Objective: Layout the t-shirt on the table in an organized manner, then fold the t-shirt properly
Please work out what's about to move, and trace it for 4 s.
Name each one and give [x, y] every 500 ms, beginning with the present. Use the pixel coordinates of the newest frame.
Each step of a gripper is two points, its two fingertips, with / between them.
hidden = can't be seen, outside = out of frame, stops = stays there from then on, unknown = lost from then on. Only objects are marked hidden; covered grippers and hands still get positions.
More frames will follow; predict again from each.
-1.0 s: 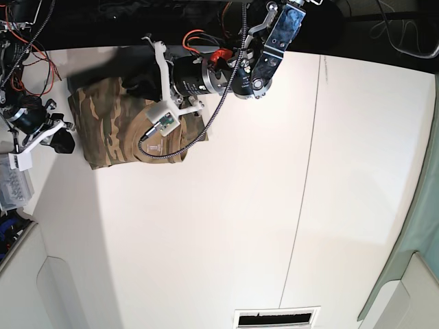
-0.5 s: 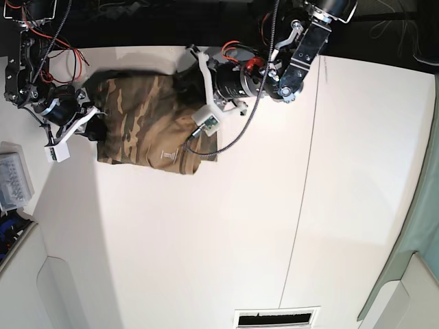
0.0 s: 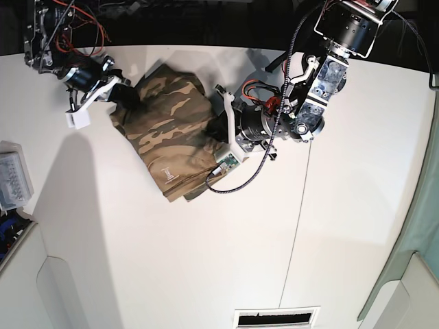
camouflage t-shirt: [176, 134] [180, 137] [184, 136] [188, 138] [184, 133] [178, 127] stops
robot's left gripper: [210, 134]/[204, 127] [224, 161]/[218, 153] [177, 127]/[171, 119] [183, 113]/[177, 107] [184, 113]/[178, 105] [199, 125]/[194, 117] [231, 111]/[224, 105] [267, 46]/[260, 39] outside
robot's right gripper: [141, 103]/[141, 103] [129, 113]/[129, 113] [131, 162]/[131, 162] [157, 148]/[157, 148] [160, 132]/[160, 132] [133, 136]/[133, 136] [97, 135]/[97, 135] [93, 83]/[93, 83] outside

